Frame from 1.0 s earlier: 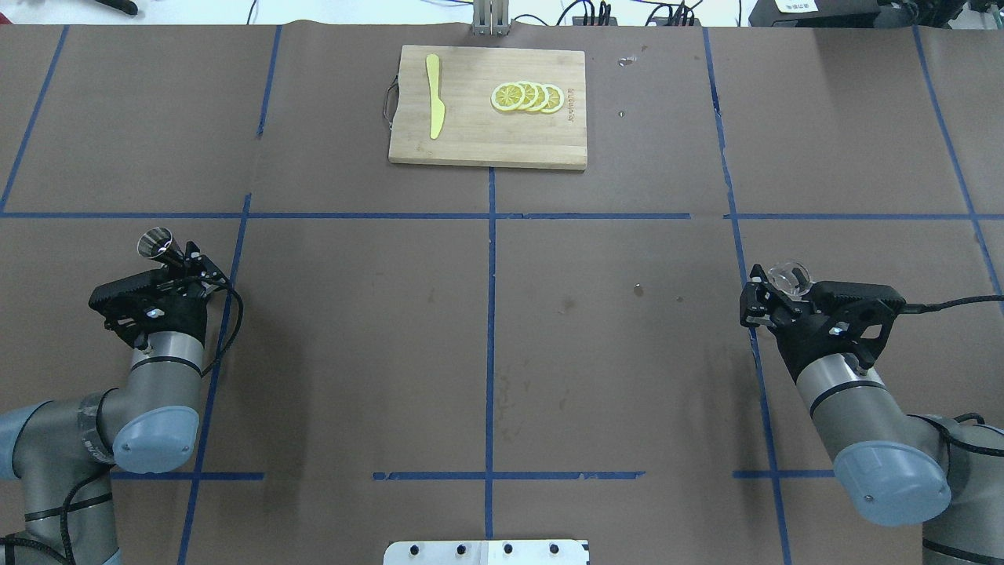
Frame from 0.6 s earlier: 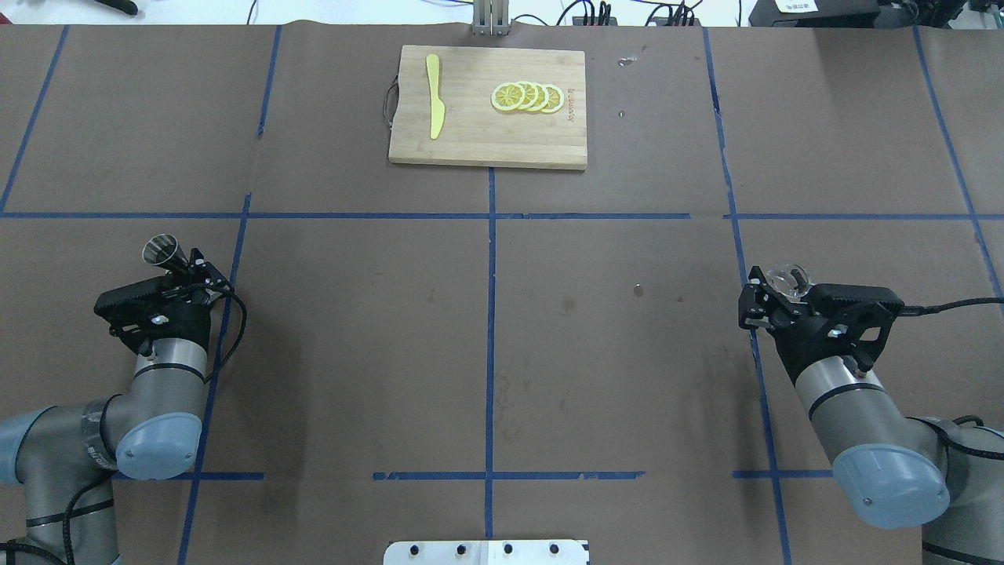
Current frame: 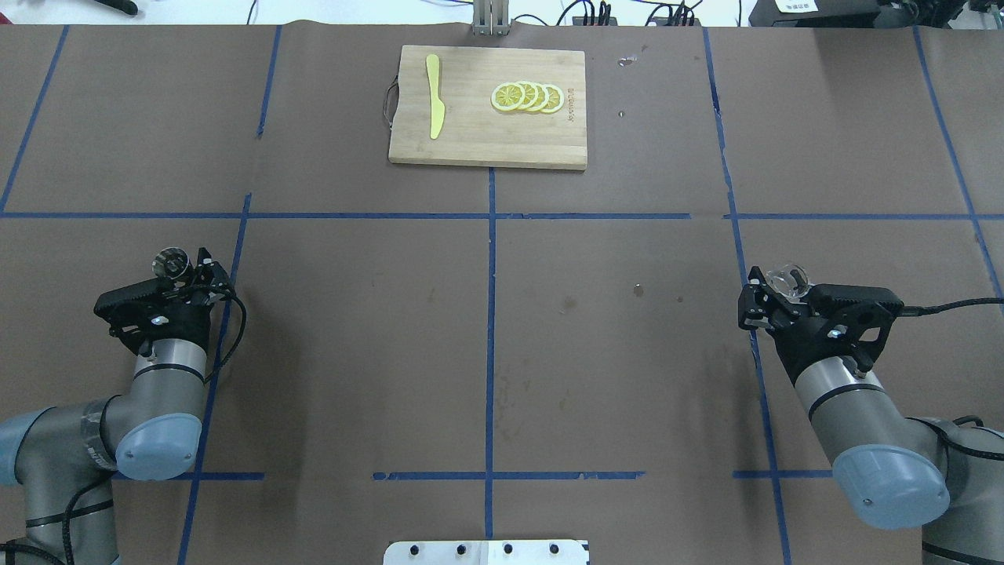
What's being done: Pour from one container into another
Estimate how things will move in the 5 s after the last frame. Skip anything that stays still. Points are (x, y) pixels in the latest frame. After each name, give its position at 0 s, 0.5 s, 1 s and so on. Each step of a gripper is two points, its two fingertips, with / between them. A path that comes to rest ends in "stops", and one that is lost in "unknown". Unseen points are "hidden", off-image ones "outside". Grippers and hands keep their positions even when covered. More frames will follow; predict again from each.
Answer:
small clear glass: (786, 284) (786, 285) (786, 287) (785, 297) (784, 314) (783, 330) stops
robot's left gripper: (177, 259)/(206, 250) (171, 267)/(226, 253) (180, 288)/(239, 276) (172, 305)/(235, 298) (168, 325)/(233, 324) (159, 336)/(227, 341) (159, 337)/(227, 343) (160, 336)/(228, 344) (161, 337)/(229, 344) (167, 339)/(235, 346) (174, 340)/(241, 348)
robot's right gripper: (754, 271)/(788, 273) (754, 270)/(788, 273) (754, 272)/(789, 275) (753, 276)/(788, 278) (755, 287)/(789, 290) (757, 309)/(789, 312) (757, 312)/(788, 315) (759, 314)/(791, 316) (753, 315)/(798, 319) (748, 317)/(806, 322) (771, 318)/(833, 323)

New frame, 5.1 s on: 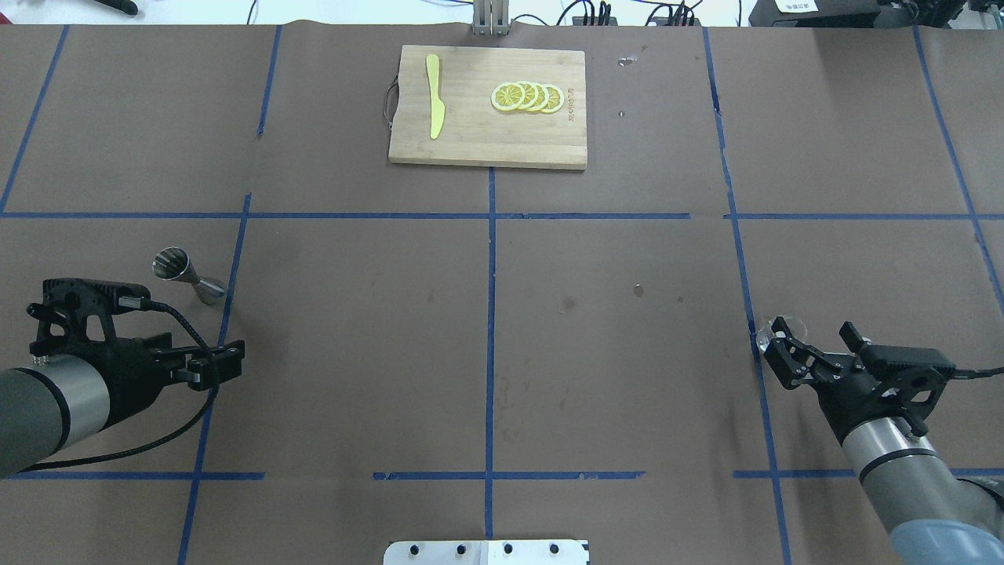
robot's left gripper: (173, 338)/(240, 346) (125, 272)/(193, 289) (12, 178)/(79, 208) outside outside outside outside stops
robot's right gripper: (777, 320)/(840, 325) (805, 310)/(876, 308) (896, 249)/(971, 234) outside outside outside outside outside outside outside outside

